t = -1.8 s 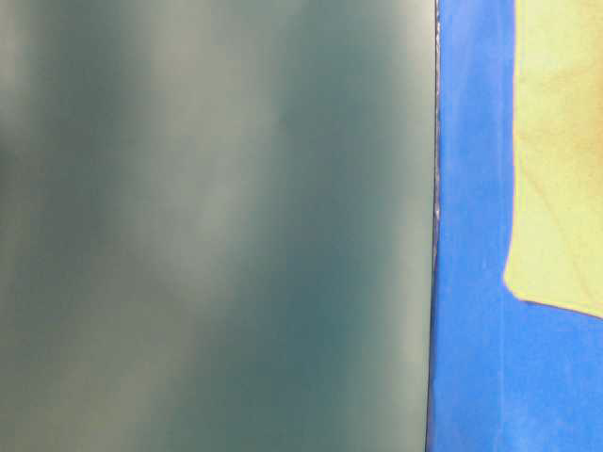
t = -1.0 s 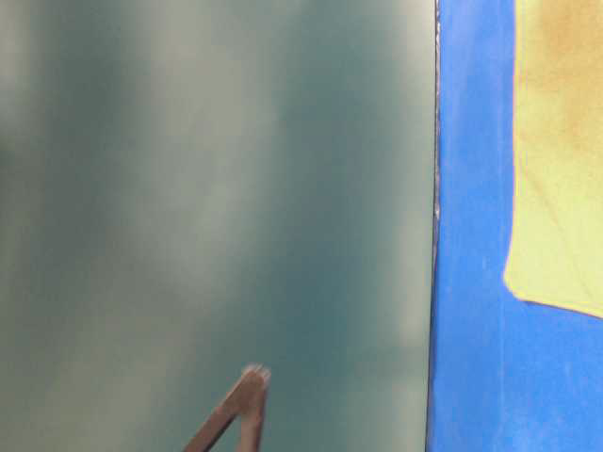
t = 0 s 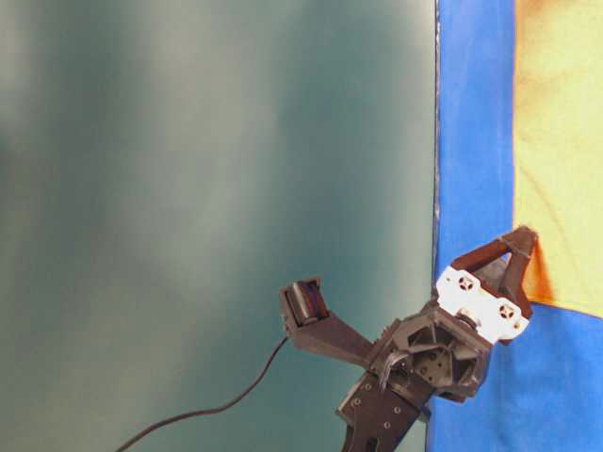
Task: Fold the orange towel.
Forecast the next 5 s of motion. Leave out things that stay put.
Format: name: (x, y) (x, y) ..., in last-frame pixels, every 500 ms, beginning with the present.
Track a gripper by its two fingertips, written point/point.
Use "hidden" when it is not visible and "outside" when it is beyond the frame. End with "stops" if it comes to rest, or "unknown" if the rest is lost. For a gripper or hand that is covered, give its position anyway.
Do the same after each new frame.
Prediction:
orange towel: (560, 151) (560, 151) (547, 154) (543, 154) (568, 164) (594, 197) (601, 287) hidden hidden hidden hidden
left gripper: (523, 228)/(535, 234) (520, 239)/(527, 243) (483, 244)/(488, 248) (485, 252)/(491, 257) (546, 275)/(549, 280) (601, 304)/(601, 308) (601, 329)/(601, 336) (601, 302)/(601, 316) (532, 283)/(565, 296) (522, 278)/(560, 289) (559, 282)/(579, 291)

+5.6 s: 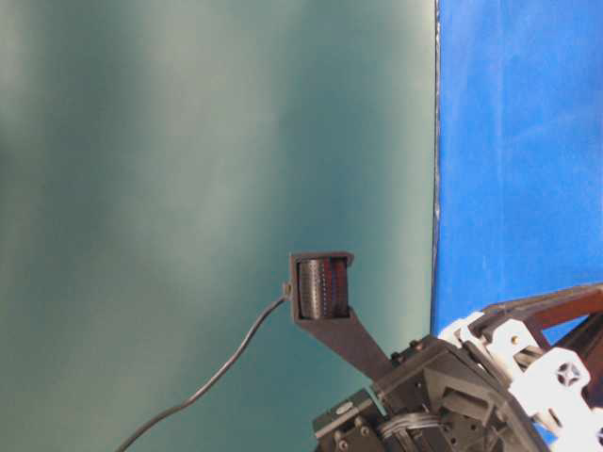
orange towel: hidden hidden (490, 184) (481, 118) (481, 62) (488, 49) (523, 38) (541, 120) (540, 137) (544, 148) (548, 155)
left gripper: (601, 288)/(601, 294) (488, 313)/(494, 323) (396, 310)/(408, 322) (395, 195)/(407, 207) (377, 39)/(392, 48) (408, 0)/(425, 0) (493, 0)/(512, 0) (595, 98)/(599, 106) (577, 123)/(601, 124) (546, 185)/(600, 197) (431, 283)/(474, 315)
right gripper: outside outside outside outside (325, 112)/(330, 108) (338, 121)/(343, 117) (371, 115)/(376, 111) (398, 181)/(404, 175) (404, 193)/(411, 187) (399, 179)/(406, 172) (364, 117)/(371, 109)

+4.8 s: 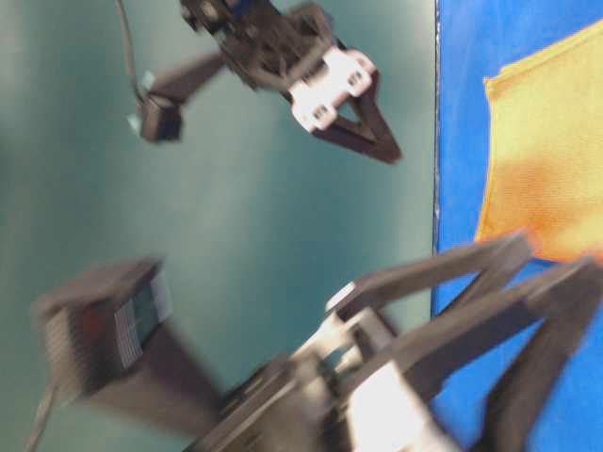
orange towel: (548, 155) (548, 154) (548, 154) (548, 154) (548, 154) (549, 154) (549, 154) (535, 156) (516, 157) (508, 148) (556, 135)
left gripper: (526, 239)/(597, 266) (351, 347)/(375, 381) (302, 400)/(316, 430) (344, 334)/(357, 353) (423, 231)/(430, 237) (460, 226)/(466, 231) (496, 220)/(502, 225) (475, 223)/(481, 228) (436, 226)/(443, 232) (424, 225)/(432, 231) (534, 233)/(542, 240)
right gripper: (393, 162)/(400, 155) (337, 57)/(344, 52) (319, 3)/(326, 1) (351, 28)/(358, 23) (419, 73)/(425, 66) (457, 82)/(463, 75) (495, 91)/(501, 84) (471, 94)/(477, 87) (430, 89)/(436, 83) (419, 60)/(426, 53) (527, 22)/(534, 14)

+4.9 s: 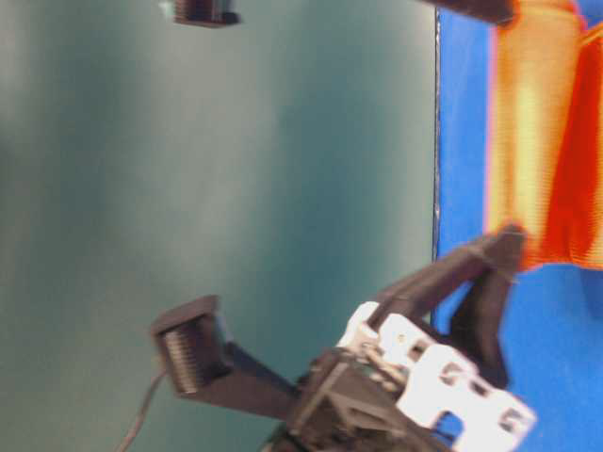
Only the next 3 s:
orange towel: (550, 135) (575, 135) (578, 136) stops
left gripper: (513, 227)/(523, 234) (601, 253)/(601, 260) (583, 258)/(601, 277) (470, 311)/(503, 350) (318, 400)/(334, 450) outside outside
right gripper: (504, 23)/(513, 15) (601, 16)/(601, 9) (574, 8)/(587, 0) (542, 6)/(569, 0) outside outside outside

